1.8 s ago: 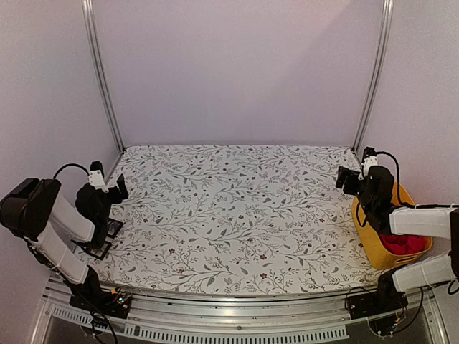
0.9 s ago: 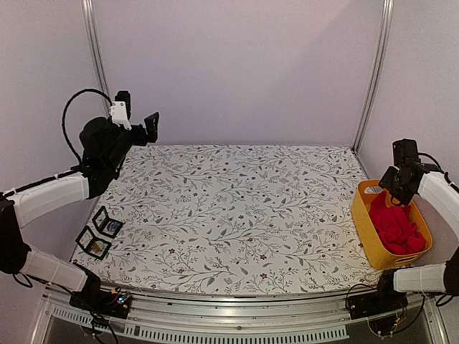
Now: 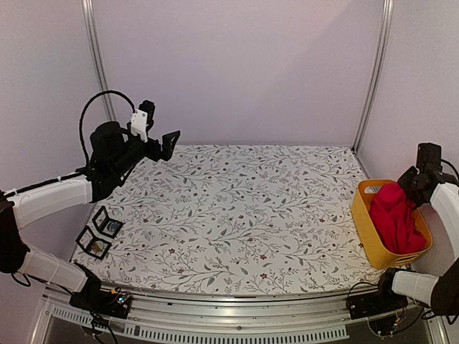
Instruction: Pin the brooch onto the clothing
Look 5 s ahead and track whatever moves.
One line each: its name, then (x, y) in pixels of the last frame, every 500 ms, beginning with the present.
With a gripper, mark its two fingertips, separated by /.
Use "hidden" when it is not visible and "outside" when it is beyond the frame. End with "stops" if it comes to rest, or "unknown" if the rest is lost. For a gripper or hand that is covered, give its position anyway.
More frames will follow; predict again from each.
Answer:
red T-shirt: (397, 219) (370, 131) (311, 120) (239, 186) (239, 207) (240, 209) (239, 200) (231, 154) (220, 176) (209, 199) (207, 203)
robot's left gripper: (154, 123)/(179, 134) (155, 124)/(181, 135) (147, 123)/(174, 131) (140, 127)/(168, 132) (191, 189)/(203, 193) (199, 227)/(213, 236) (205, 235)/(205, 236) (180, 106)/(180, 106) (171, 146)/(172, 146) (153, 170)/(154, 170) (152, 176)/(152, 176)
robot's right gripper: (409, 188)/(409, 188) (411, 76)/(412, 76) (291, 26)/(291, 26) (278, 130)/(289, 132) (265, 168)/(278, 165) (227, 176)/(241, 172) (238, 183)/(238, 183) (271, 67)/(272, 67) (240, 147)/(240, 147) (210, 207)/(219, 182) (274, 180)/(293, 172)

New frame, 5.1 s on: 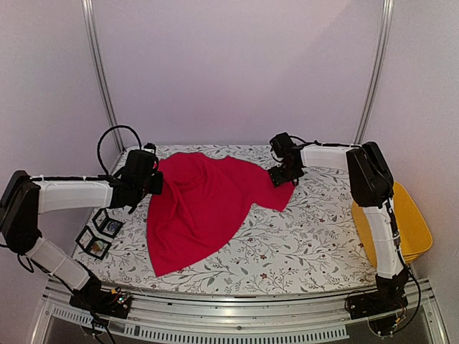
red T-shirt: (207, 203) (218, 205) (222, 205) (222, 205) (222, 205) (224, 203) (240, 132) (272, 166) (278, 187) (262, 195) (246, 203)
robot's left gripper: (152, 176)/(153, 176) (167, 164)/(168, 164) (170, 145)/(192, 151) (141, 196)/(166, 197) (129, 222)/(154, 220) (146, 218)/(146, 218) (143, 78)/(143, 78) (155, 67)/(155, 67) (165, 142)/(165, 142) (181, 152)/(181, 152) (163, 142)/(181, 140)
robot's right gripper: (276, 181)/(292, 175) (300, 208)/(300, 208) (291, 245)/(300, 242) (289, 247)/(311, 241) (292, 248)/(295, 247) (293, 234)/(293, 234) (350, 55)/(350, 55) (416, 18)/(416, 18) (312, 115)/(312, 115) (292, 143)/(292, 143) (302, 118)/(313, 126)

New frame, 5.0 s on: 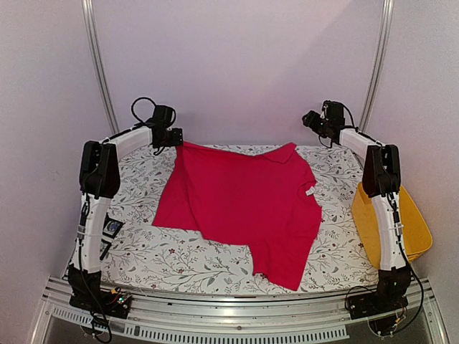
red T-shirt: (245, 204) (245, 205) (246, 205) (251, 205) (250, 208) (250, 209) (252, 223) (252, 229) stops
robot's left gripper: (162, 141)/(180, 139) (149, 157)/(173, 156) (161, 211)/(176, 212) (154, 229)/(169, 230) (153, 230)/(170, 231) (154, 237)/(169, 240) (152, 268)/(168, 268) (149, 199)/(165, 191) (158, 209)/(172, 200) (162, 207)/(171, 201) (168, 202)/(168, 202)
robot's right gripper: (303, 118)/(314, 126) (290, 143)/(304, 146) (288, 217)/(288, 217) (314, 214)/(314, 214) (290, 212)/(290, 212) (285, 258)/(285, 258) (303, 292)/(303, 292) (300, 169)/(302, 169) (281, 160)/(286, 161) (274, 166)/(280, 169) (274, 166)/(274, 166)

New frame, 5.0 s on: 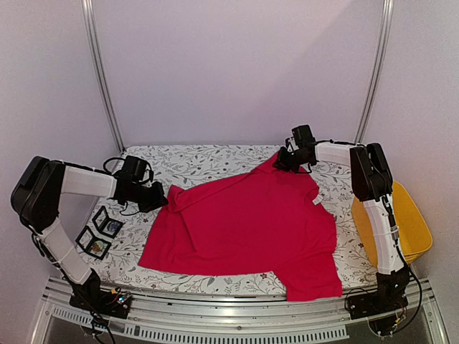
red T-shirt: (252, 229) (252, 226) (252, 225) (252, 226) (252, 226) (252, 226) (252, 226) (252, 226) (252, 226) (248, 223) (246, 221)
robot's left gripper: (168, 202)/(168, 202) (169, 164)/(169, 164) (163, 182)/(173, 178) (160, 208)/(171, 204) (162, 207)/(170, 204) (167, 208)/(167, 208) (165, 209)/(168, 208) (166, 211)/(171, 209) (166, 199)/(166, 199) (171, 159)/(171, 159) (157, 173)/(163, 170)
robot's right gripper: (274, 166)/(274, 166) (266, 142)/(266, 142) (256, 138)/(258, 141) (253, 135)/(261, 143) (271, 143)/(279, 147) (278, 168)/(287, 171) (283, 177)/(292, 179) (284, 179)/(294, 181) (285, 184)/(294, 186) (289, 195)/(299, 197) (291, 183)/(301, 184)

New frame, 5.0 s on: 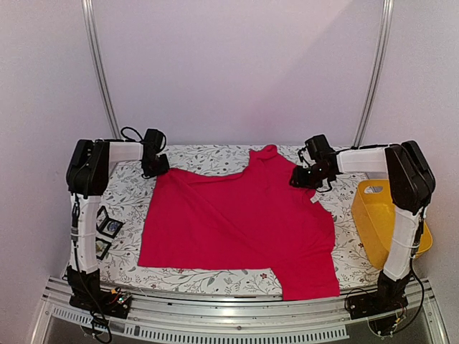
robot's left gripper: (157, 173)/(163, 170) (157, 172)/(171, 168) (161, 196)/(175, 193) (156, 193)/(170, 189) (156, 222)/(172, 219) (153, 232)/(169, 230) (149, 241)/(165, 239) (154, 216)/(171, 215) (164, 171)/(178, 167) stops
robot's right gripper: (291, 183)/(301, 184) (299, 176)/(299, 176) (320, 184)/(320, 184) (315, 176)/(315, 176) (277, 236)/(277, 236) (288, 275)/(288, 275) (294, 300)/(294, 300) (295, 214)/(295, 214) (309, 165)/(309, 165) (308, 165)/(308, 165) (301, 161)/(307, 163)

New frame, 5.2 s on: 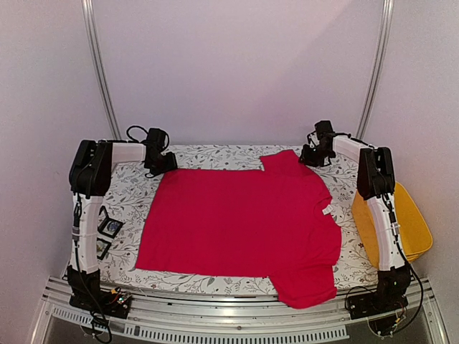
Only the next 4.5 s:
robot's left gripper: (163, 171)/(175, 167) (163, 171)/(175, 167) (162, 170)/(174, 166) (149, 162)/(163, 158) (127, 179)/(142, 174) (118, 220)/(135, 211) (104, 229)/(124, 217) (106, 231)/(121, 221) (111, 228)/(121, 221) (111, 227)/(120, 221)
robot's right gripper: (298, 162)/(303, 163) (300, 160)/(300, 160) (299, 156)/(302, 158) (307, 141)/(312, 143) (297, 182)/(302, 182) (303, 186)/(308, 185) (302, 188)/(307, 188) stops

